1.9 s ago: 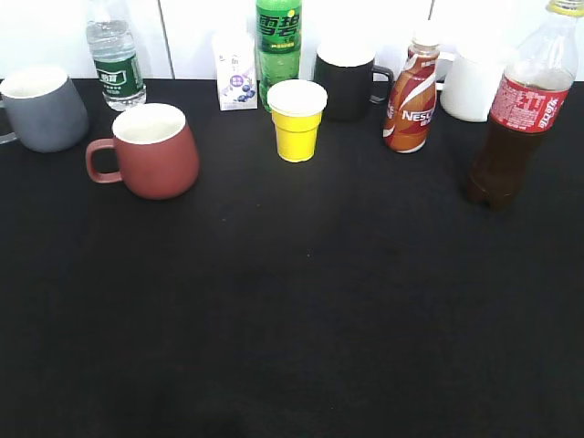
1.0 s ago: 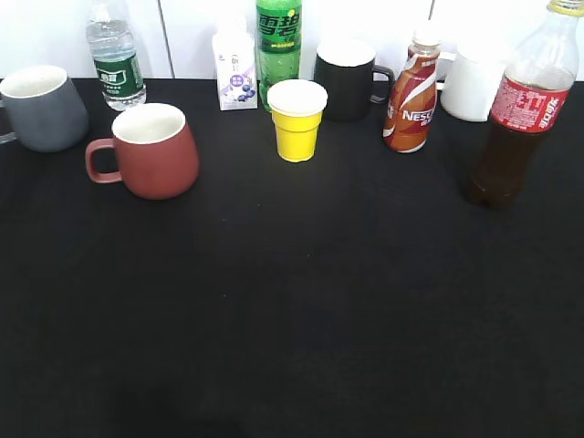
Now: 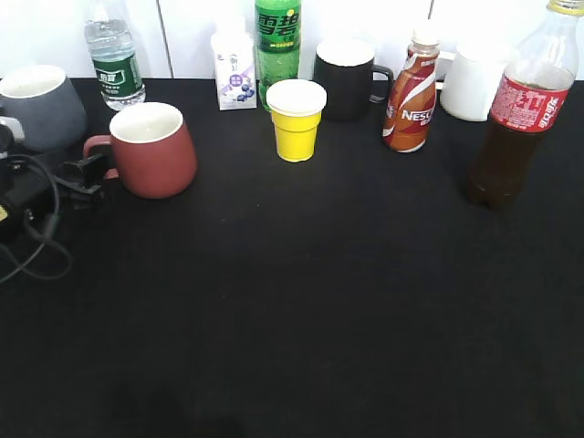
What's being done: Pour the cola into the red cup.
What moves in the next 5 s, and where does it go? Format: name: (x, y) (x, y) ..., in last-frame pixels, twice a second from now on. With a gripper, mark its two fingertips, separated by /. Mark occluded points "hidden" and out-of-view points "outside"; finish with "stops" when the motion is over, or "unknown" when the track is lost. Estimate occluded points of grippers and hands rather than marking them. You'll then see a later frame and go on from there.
red mug: (148, 151) (169, 143) (164, 99) (198, 123) (204, 130) (204, 131) (205, 136) (224, 140) (303, 149) (422, 155) (432, 156)
cola bottle with red label: (524, 109) (524, 109) (524, 109) (524, 109) (524, 109) (524, 109) (526, 109) (523, 99) (523, 62) (563, 10) (551, 26)
robot's left gripper: (68, 159)/(102, 162) (140, 125)/(146, 127) (148, 67)/(154, 70) (186, 86)/(191, 90) (185, 90)/(190, 94) (185, 91)/(190, 95) (186, 95)/(191, 99) (186, 96)/(192, 100) (315, 83)/(320, 89) (385, 94)/(391, 100) (399, 101)/(405, 106)
robot's right gripper: outside outside outside outside (537, 178)/outside (493, 150)/(547, 142) (483, 110)/(528, 102) (483, 108)/(520, 101) (490, 10)/outside outside (522, 11)/outside

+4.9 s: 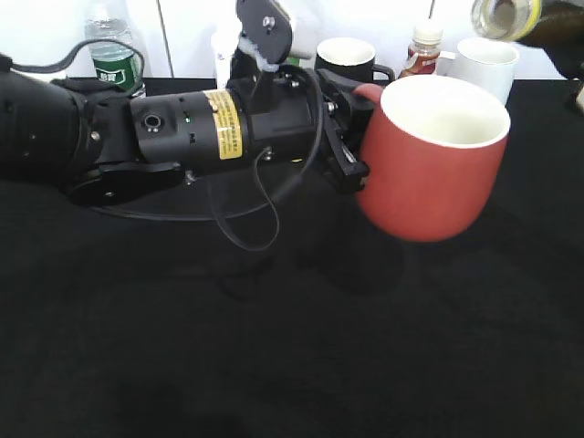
red mug: (431, 156) (434, 155) (434, 146) (433, 137) (294, 116) (180, 113) (175, 135) stops
cola bottle with red label: (551, 22) (549, 36) (552, 27) (554, 18) (550, 32) (546, 44) (542, 49) (532, 71) (524, 99) stops
robot's left gripper: (396, 103)/(402, 109) (400, 100)/(406, 106) (400, 102)/(406, 108) (396, 91)/(402, 96) (244, 44)/(250, 48) (128, 108)/(135, 109) (120, 125)/(143, 128) (66, 84)/(94, 92) (79, 90)/(107, 102) (10, 148)/(41, 149) outside
robot's right gripper: outside (526, 18)/outside (527, 16)/outside (524, 12)/outside outside outside outside (491, 92)/(529, 84) (486, 124)/(537, 117) (554, 192)/outside outside

